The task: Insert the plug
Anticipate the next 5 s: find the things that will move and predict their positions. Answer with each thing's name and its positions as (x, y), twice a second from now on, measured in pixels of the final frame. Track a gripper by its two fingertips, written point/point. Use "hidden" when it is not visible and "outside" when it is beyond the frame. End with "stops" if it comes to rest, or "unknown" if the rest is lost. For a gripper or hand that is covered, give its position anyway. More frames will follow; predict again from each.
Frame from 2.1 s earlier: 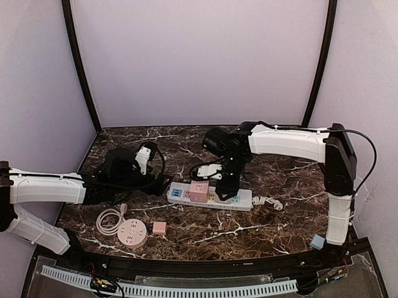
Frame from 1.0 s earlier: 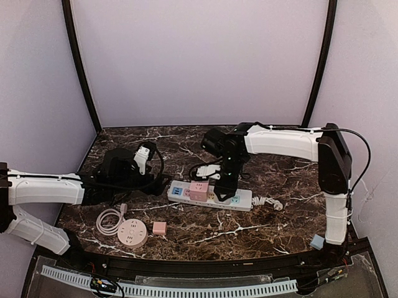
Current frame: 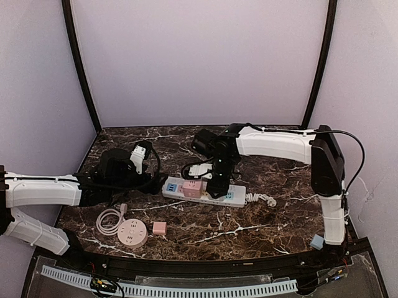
white power strip: (204, 192) (205, 192) (205, 192) (205, 192) (203, 191) (195, 186) (187, 182) (163, 171) (159, 170) stops
pink cube adapter: (192, 189) (193, 186) (193, 184) (193, 184) (192, 184) (187, 180) (181, 176) (157, 165) hidden (149, 166) (149, 166)
white cube adapter: (216, 191) (217, 189) (217, 188) (217, 188) (216, 186) (209, 179) (202, 171) (174, 160) (168, 158) stops
robot's left gripper: (147, 167)/(167, 176) (147, 167)/(167, 176) (154, 171)/(171, 181) (159, 173)/(174, 184) (155, 176)/(172, 182) (160, 178)/(175, 183) (159, 178)/(175, 182) (148, 170)/(165, 170) (142, 168)/(159, 164) (122, 189)/(140, 189) (115, 206)/(130, 207)
robot's right gripper: (215, 196)/(218, 183) (220, 192)/(227, 168) (231, 196)/(248, 177) (238, 195)/(259, 182) (237, 205)/(254, 197) (235, 206)/(251, 198) (216, 185)/(230, 179) (185, 170)/(198, 165) (191, 171)/(206, 163) (206, 170)/(223, 159) (208, 174)/(224, 162)

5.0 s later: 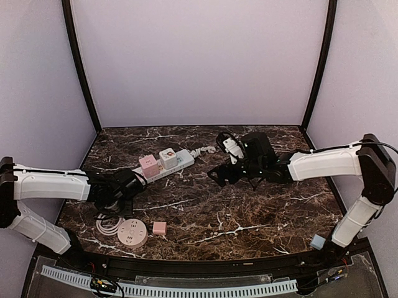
round pink socket with cord: (132, 233) (132, 233) (144, 230) (176, 224) (190, 220) (194, 219) (198, 217) stops
small pink plug: (159, 228) (159, 228) (168, 225) (199, 218) (213, 215) (217, 213) (221, 212) (221, 212) (221, 211) (222, 204) (227, 175)
robot's left gripper: (115, 208)/(129, 209) (123, 211)/(129, 211) (140, 205)/(144, 206) (172, 200)/(176, 200) (193, 193)/(198, 194) (183, 196)/(190, 197) (173, 192)/(191, 196) (175, 187)/(195, 190) (174, 176)/(193, 180) (170, 170)/(190, 177) (185, 162)/(202, 173)
robot's right gripper: (208, 174)/(225, 163) (212, 175)/(228, 164) (219, 173)/(236, 162) (228, 170)/(248, 159) (233, 169)/(253, 159) (228, 184)/(246, 173) (226, 214)/(241, 198) (221, 223)/(232, 207) (220, 220)/(226, 209) (223, 214)/(228, 206) (225, 181)/(232, 172)

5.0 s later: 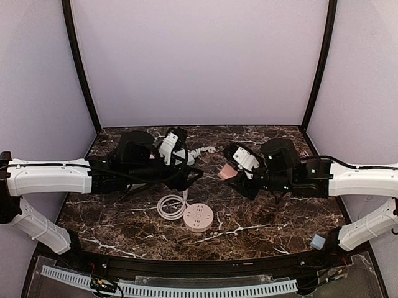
small pink plug: (228, 173) (224, 177) (221, 180) (219, 180) (218, 181) (218, 180) (215, 178) (211, 172) (208, 165) (205, 161) (202, 159)
robot's left gripper: (186, 162)/(202, 173) (209, 171)/(217, 177) (216, 174)/(217, 174) (215, 173)/(219, 173) (216, 175)/(218, 175) (216, 175)/(218, 175) (214, 176)/(216, 176) (205, 168)/(206, 171) (204, 161)/(204, 165) (201, 154)/(200, 158) (198, 156)/(196, 160)
robot's right gripper: (225, 181)/(232, 172) (221, 184)/(227, 173) (219, 188)/(225, 176) (217, 186)/(223, 174) (216, 186)/(222, 174) (216, 185)/(222, 174) (210, 186)/(227, 158) (229, 168)/(242, 153) (218, 181)/(217, 168) (202, 173)/(199, 162) (200, 168)/(200, 160)

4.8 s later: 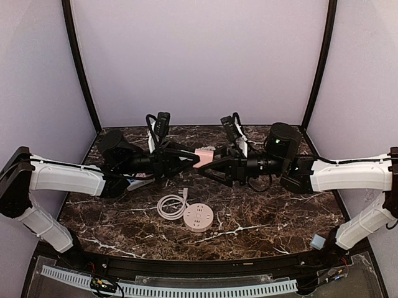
small pink plug: (203, 158) (200, 160) (198, 160) (205, 160) (202, 174) hidden hidden hidden hidden hidden hidden
robot's left gripper: (200, 154)/(198, 158) (197, 155)/(196, 159) (197, 155)/(194, 165) (180, 161)/(185, 175) (145, 157)/(164, 165) (126, 157)/(149, 162) (116, 158)/(140, 161) stops
robot's right gripper: (199, 171)/(198, 162) (200, 162)/(200, 157) (198, 161)/(199, 157) (205, 162)/(209, 158) (200, 176)/(204, 171) (199, 207)/(201, 201) (196, 205)/(197, 199) (199, 205)/(199, 199) (199, 207)/(200, 201) stops

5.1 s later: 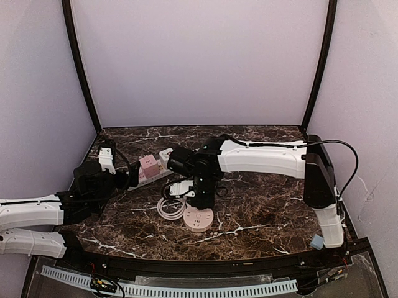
round pink socket with cord: (198, 217) (198, 217) (198, 217) (199, 218) (200, 218) (199, 215) (198, 211) (201, 209) (207, 210) (209, 212) (211, 214)
robot's left gripper: (115, 160)/(139, 162) (115, 160)/(139, 162) (114, 160)/(139, 163) (114, 159)/(138, 162) (114, 160)/(138, 163) (117, 160)/(141, 164) (119, 160)/(142, 165) (120, 160)/(143, 165) (122, 160)/(145, 166) stops
robot's right gripper: (201, 208)/(201, 202) (200, 208)/(200, 202) (199, 209)/(199, 202) (201, 210)/(201, 204) (200, 210)/(201, 204) (199, 207)/(198, 201) (197, 202)/(196, 196) (199, 202)/(196, 196) (212, 209)/(209, 203) stops

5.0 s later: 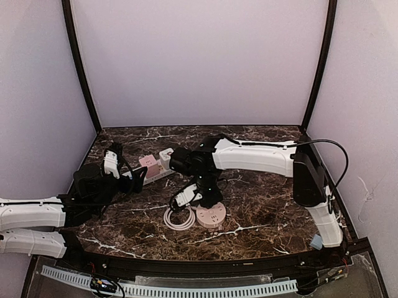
robot's left gripper: (124, 161)/(146, 168) (124, 161)/(146, 168) (129, 163)/(150, 171) (147, 168)/(164, 180) (177, 175)/(188, 194) (209, 184)/(212, 206) (208, 188)/(211, 210) (211, 194)/(213, 214) (211, 193)/(213, 213) (188, 158)/(205, 178) (117, 129)/(143, 136)
robot's right gripper: (210, 208)/(207, 203) (214, 214)/(205, 189) (215, 196)/(218, 167) (238, 155)/(262, 144) (268, 152)/(292, 164) (287, 174)/(312, 184) (295, 207)/(321, 206) (289, 229)/(314, 220) (288, 222)/(314, 212) (278, 148)/(303, 152) (278, 122)/(302, 127)

